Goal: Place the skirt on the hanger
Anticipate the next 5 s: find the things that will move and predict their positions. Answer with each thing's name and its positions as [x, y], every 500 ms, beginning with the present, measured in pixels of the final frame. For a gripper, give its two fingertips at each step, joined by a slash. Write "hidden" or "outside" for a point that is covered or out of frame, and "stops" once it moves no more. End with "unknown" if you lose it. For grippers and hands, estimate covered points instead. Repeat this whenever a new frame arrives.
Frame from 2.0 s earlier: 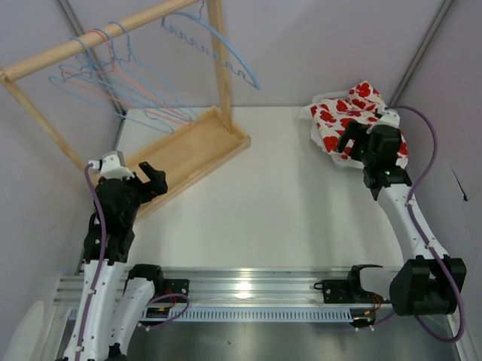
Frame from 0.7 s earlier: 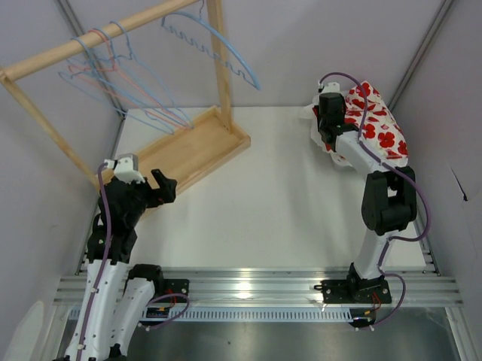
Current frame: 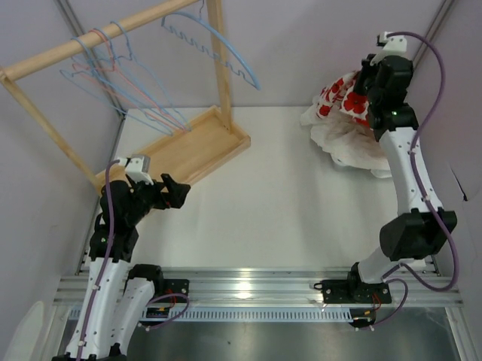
white skirt with red flowers: [350, 101] [329, 112] [296, 150] [287, 172] [294, 176] [295, 177] [290, 175] [278, 170] [267, 165] [273, 158] [282, 162]
light blue wire hanger: [136, 90] [136, 90] [136, 90] [136, 90] [136, 90] [136, 90] [137, 89] [140, 85] [143, 81] [142, 77] [148, 74]
robot's left gripper: [165, 184]/[189, 185] [171, 185]/[193, 188] [196, 174]/[213, 187] [244, 183]/[267, 192] [271, 195]/[289, 186] [283, 204]/[294, 189] [287, 191]/[292, 180] [259, 154]/[259, 154] [231, 136]/[231, 136] [239, 125]/[239, 125] [263, 117]/[263, 117]
robot's right gripper: [359, 74]/[359, 74] [366, 38]/[366, 38] [295, 110]/[295, 110] [303, 138]/[303, 138] [317, 150]/[317, 150] [318, 148]/[318, 148] [316, 147]/[316, 147] [317, 148]/[317, 148] [306, 138]/[306, 138] [315, 122]/[315, 122] [327, 120]/[327, 120]

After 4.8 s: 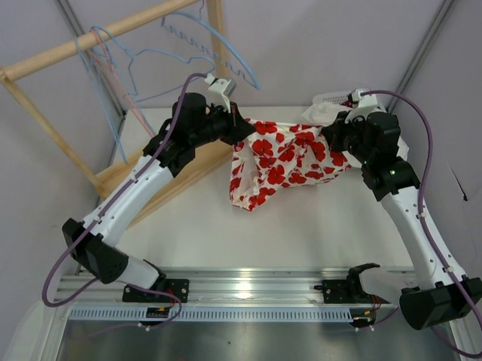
white skirt with red flowers: [282, 158] [282, 172] [283, 186] [284, 200] [284, 212] [281, 208] stops
light blue wire hanger: [152, 70] [139, 83] [137, 84] [134, 85] [131, 87] [125, 92] stops
light blue wire hanger: [121, 86] [123, 89] [122, 90] [121, 90] [120, 91] [115, 95] stops
pink wire hanger: [120, 89] [120, 91] [120, 91] [119, 91] [118, 91] [112, 96] stops
robot's left gripper: [254, 128]/[254, 128] [258, 147]/[258, 147] [243, 197]/[261, 214] [225, 203]/[246, 201] [227, 192]/[239, 188] [235, 164]/[235, 164] [226, 170]/[243, 169] [213, 195]/[232, 193] [218, 207]/[236, 205] [221, 206]/[238, 204] [222, 205]/[238, 203]
robot's right gripper: [325, 129]/[325, 129] [316, 148]/[323, 145] [311, 177]/[335, 176] [301, 197]/[324, 204] [308, 201]/[332, 209] [308, 204]/[330, 212] [309, 205]/[332, 214] [317, 196]/[335, 204] [312, 191]/[323, 195] [312, 191]/[325, 195] [314, 195]/[321, 197]

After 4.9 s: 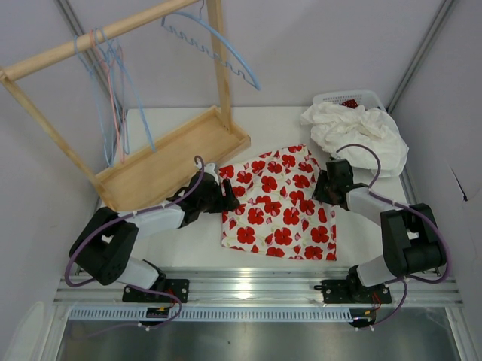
white skirt with red flowers: [279, 207] [278, 205] [279, 205] [278, 204] [277, 204] [270, 191] [267, 165] [268, 179] [277, 180] [280, 158] [285, 174]
robot's left gripper: [222, 205]/[238, 203] [220, 203]/[235, 201] [223, 205]/[235, 203] [223, 209]/[236, 207] [228, 204]/[228, 204] [216, 163]/[216, 163] [196, 128]/[196, 128] [200, 153]/[200, 153] [226, 149]/[226, 149] [235, 119]/[235, 119] [219, 154]/[219, 154]
robot's right gripper: [314, 195]/[322, 197] [318, 191]/[318, 191] [319, 187]/[319, 187] [319, 186]/[319, 186] [321, 189]/[321, 189] [329, 151]/[329, 151] [353, 108]/[353, 108] [357, 130]/[357, 130] [345, 134]/[345, 134] [348, 106]/[348, 106] [371, 125]/[371, 125]

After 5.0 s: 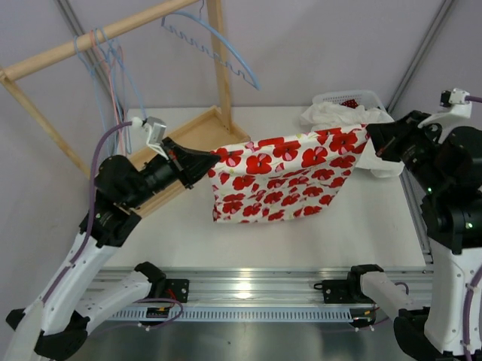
white skirt with red flowers: [285, 174] [288, 227] [280, 206] [273, 205] [270, 221] [268, 224] [268, 224] [268, 224] [268, 225] [267, 227] [266, 229]
robot's left gripper: [219, 154]/[219, 154] [230, 182]/[230, 182] [241, 162]/[241, 162] [227, 170]/[227, 170] [221, 200]/[221, 200] [211, 190]/[224, 217] [206, 218]/[226, 217] [208, 230]/[223, 227] [223, 229]/[223, 229] [221, 238]/[221, 238] [221, 247]/[221, 247]
robot's right gripper: [371, 125]/[371, 125] [353, 154]/[353, 154] [328, 141]/[328, 141] [330, 148]/[330, 148] [332, 193]/[332, 193] [318, 200]/[339, 207] [312, 210]/[329, 219] [312, 215]/[329, 225] [314, 215]/[329, 225] [312, 224]/[325, 232] [315, 238]/[315, 238]

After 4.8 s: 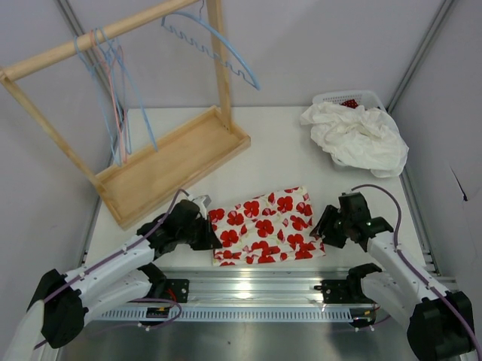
white skirt with red flowers: [266, 229] [266, 230] [267, 234] [267, 234] [267, 234] [280, 207] [278, 201] stops
robot's left gripper: [221, 246]/[221, 246] [221, 245]/[221, 245] [218, 246]/[222, 246] [220, 211]/[223, 211] [221, 242]/[221, 242] [239, 215]/[239, 215] [228, 204]/[229, 204] [210, 143]/[234, 150] [136, 108]/[169, 105] [141, 118]/[166, 114] [145, 109]/[154, 107]
robot's right gripper: [311, 234]/[322, 240] [316, 229]/[316, 229] [319, 242]/[323, 245] [312, 212]/[316, 214] [291, 212]/[291, 212] [295, 191]/[295, 191] [315, 184]/[315, 184] [282, 157]/[298, 159] [288, 176]/[306, 178] [289, 180]/[307, 181] [293, 181]/[311, 182]

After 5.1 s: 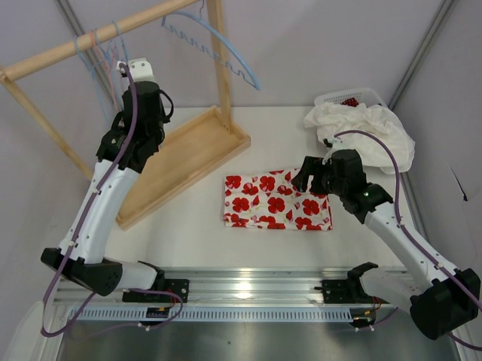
white skirt with red flowers: [277, 201] [277, 201] [277, 201] [277, 201] [277, 201] [277, 201] [277, 201] [277, 201] [276, 202] [290, 199] [292, 200]
light blue wire hanger: [136, 86] [131, 62] [137, 67] [140, 81] [161, 129] [187, 161] [197, 182] [197, 196] [195, 197] [208, 201] [221, 203]
light blue wire hanger: [119, 95] [114, 84] [136, 71] [178, 120] [197, 142] [200, 145] stops
pink wire hanger: [115, 96] [104, 98] [102, 100] [102, 100] [105, 98] [107, 98] [107, 98] [104, 100] stops
robot's left gripper: [149, 107]/[150, 107] [136, 88]/[136, 88] [140, 89]/[140, 89] [139, 107]/[139, 107] [165, 136]/[165, 136] [189, 184]/[189, 184] [199, 205]/[199, 205] [199, 214]/[199, 214] [197, 215]/[197, 215] [209, 216]/[209, 216] [226, 222]/[226, 222]
robot's right gripper: [293, 181]/[311, 182] [292, 182]/[311, 183] [293, 183]/[311, 187] [293, 186]/[311, 189] [292, 185]/[310, 189] [275, 193]/[294, 195] [246, 219]/[269, 210] [233, 230]/[249, 211] [237, 223]/[238, 221] [260, 215]/[261, 214] [260, 213]/[260, 212]

